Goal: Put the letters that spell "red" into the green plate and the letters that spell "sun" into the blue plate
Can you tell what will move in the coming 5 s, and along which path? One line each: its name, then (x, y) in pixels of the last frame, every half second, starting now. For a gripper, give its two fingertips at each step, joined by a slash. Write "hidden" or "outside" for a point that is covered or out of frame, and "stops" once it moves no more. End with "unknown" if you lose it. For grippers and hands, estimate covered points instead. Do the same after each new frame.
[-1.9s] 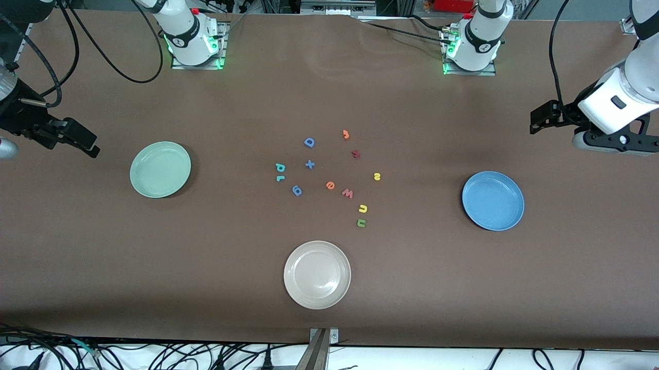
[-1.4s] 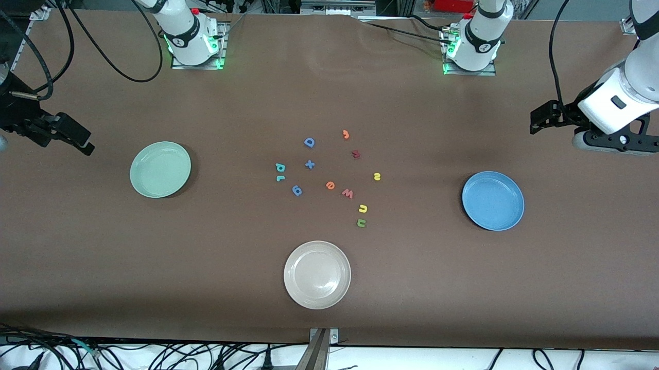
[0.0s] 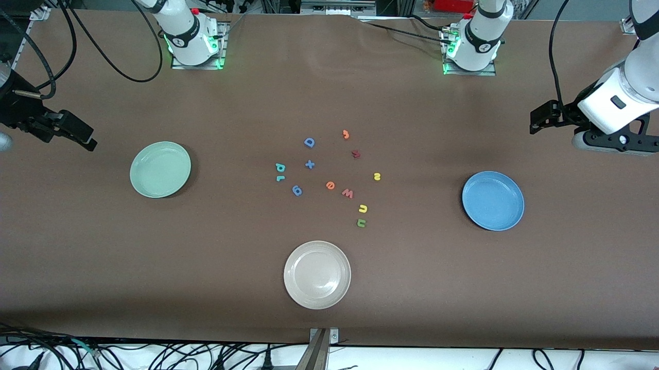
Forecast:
robot's right gripper: (53, 140)/(92, 148) (53, 139)/(93, 147) (52, 137)/(92, 145) (51, 136)/(91, 145) (50, 135)/(90, 144) (57, 135)/(98, 144) (63, 136)/(103, 145) (65, 137)/(105, 146) (65, 137)/(105, 146) (74, 137)/(113, 146) (126, 138)/(162, 151)

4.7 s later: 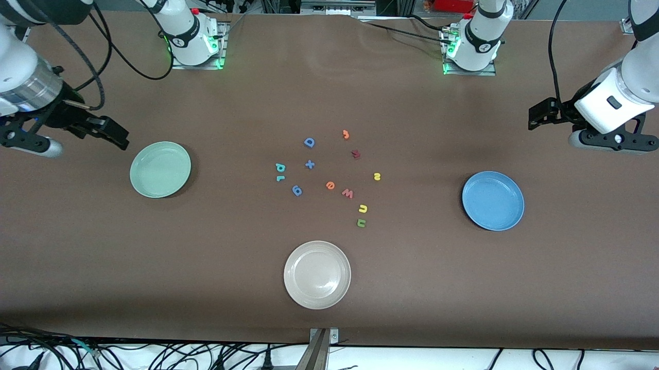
robot's left gripper: (531, 125)/(571, 130) (522, 124)/(562, 130) (509, 128)/(548, 134) (457, 168)/(490, 177) (392, 180)/(422, 186) (376, 187)/(403, 188) (365, 181)/(391, 180) (363, 173)/(386, 172) (371, 174)/(378, 174) (393, 168)/(400, 168) (447, 179)/(454, 180)
robot's right gripper: (87, 136)/(125, 147) (155, 141)/(188, 156) (223, 156)/(252, 171) (254, 169)/(280, 184) (257, 165)/(280, 179) (266, 159)/(287, 172) (269, 157)/(288, 171) (275, 161)/(287, 170) (273, 162)/(285, 170) stops

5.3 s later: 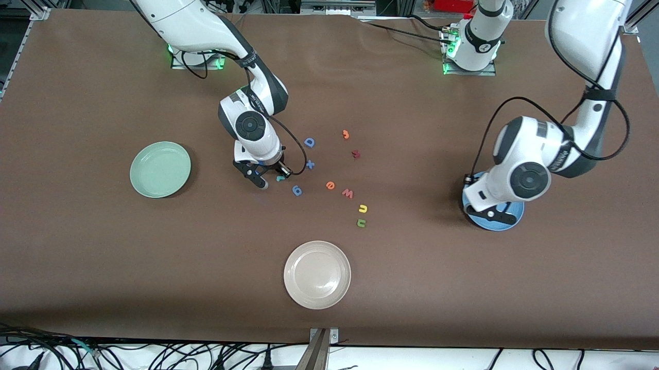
teal letter d: hidden hidden hidden (203, 148) (169, 152) hidden hidden hidden (166, 155) hidden hidden
robot's left gripper: (476, 184)/(483, 186) (486, 194)/(496, 197) (466, 188)/(495, 197) (405, 186)/(434, 192) (371, 195)/(398, 204) (358, 198)/(383, 209) (352, 198)/(377, 208) (354, 204)/(378, 214) (358, 209)/(369, 213) (365, 211)/(373, 213) (386, 212)/(393, 215)
robot's right gripper: (275, 167)/(283, 174) (275, 168)/(283, 174) (255, 164)/(263, 171) (187, 146)/(198, 152) (142, 147)/(153, 150) (151, 152)/(161, 155) (154, 148)/(164, 151) (153, 150)/(163, 153) (144, 149)/(168, 157) (148, 152)/(172, 161) (177, 153)/(199, 169)

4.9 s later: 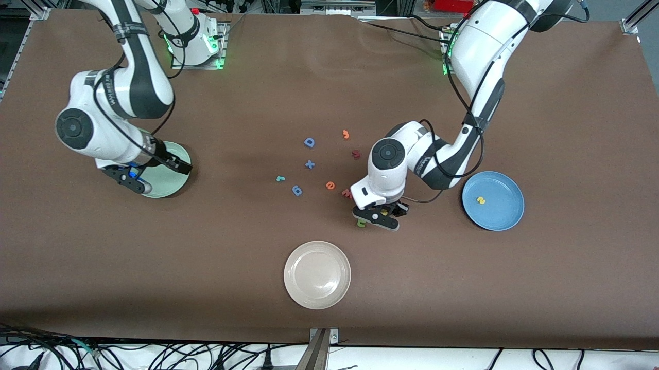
robot's left gripper: (381, 211)/(388, 214) (415, 219)/(423, 223) (455, 220)/(462, 225) (475, 203)/(482, 209) (475, 202)/(490, 214) (453, 196)/(475, 215) (402, 198)/(428, 214) (368, 212)/(393, 224) (350, 216)/(376, 224) (349, 220)/(374, 227) (351, 221)/(367, 226)
robot's right gripper: (165, 153)/(189, 168) (218, 162)/(237, 181) (260, 176)/(276, 195) (269, 176)/(285, 195) (275, 173)/(288, 190) (277, 175)/(285, 186) (280, 179)/(283, 183) (260, 172)/(263, 176) (198, 151)/(203, 154) (136, 150)/(142, 152) (130, 165)/(135, 167)

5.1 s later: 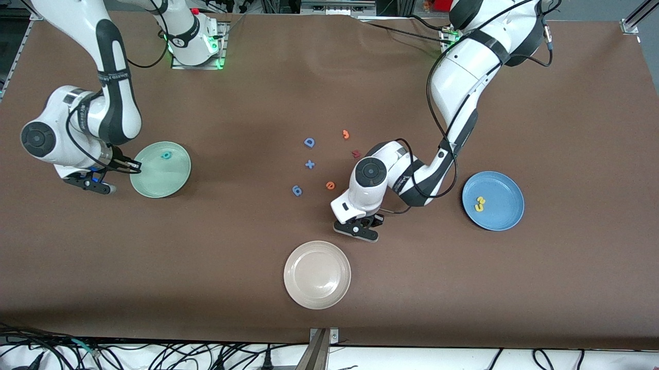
green letter n: hidden (370, 223) hidden hidden hidden hidden hidden hidden hidden (498, 203) (498, 203)
robot's left gripper: (353, 221)/(364, 225) (365, 218)/(373, 220) (404, 217)/(412, 220) (456, 213)/(463, 218) (483, 203)/(489, 209) (494, 200)/(500, 206) (490, 197)/(505, 211) (483, 186)/(507, 207) (488, 171)/(516, 190) (482, 158)/(514, 172) (473, 149)/(510, 153)
robot's right gripper: (131, 164)/(136, 166) (142, 162)/(147, 164) (145, 166)/(151, 168) (137, 164)/(158, 172) (141, 161)/(164, 170) (167, 161)/(190, 176) (244, 169)/(263, 188) (293, 185)/(311, 204) (312, 181)/(330, 199) (319, 174)/(337, 191) (320, 175)/(335, 189)

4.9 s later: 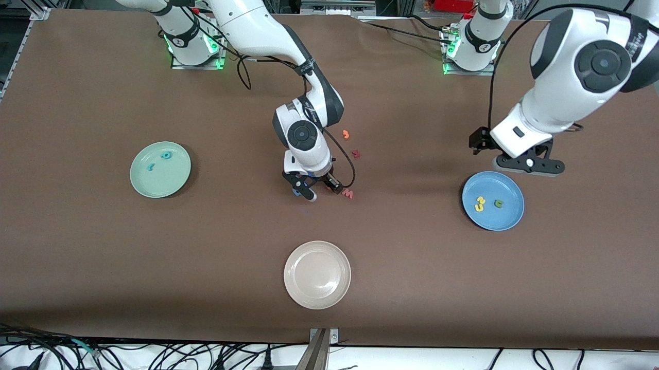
robot's left gripper: (476, 151)/(512, 155) (497, 162)/(535, 164) (499, 172)/(536, 176) (506, 157)/(545, 167) (505, 134)/(546, 145) (519, 130)/(560, 140) (522, 123)/(563, 132) stops
robot's right gripper: (319, 175)/(335, 189) (323, 178)/(336, 190) (327, 182)/(333, 188) (327, 182)/(333, 188) (314, 181)/(320, 187) (257, 169)/(265, 175) (192, 167)/(200, 171) (163, 171)/(171, 174) (159, 171)/(167, 173) (163, 173)/(171, 175) (159, 170)/(174, 174)

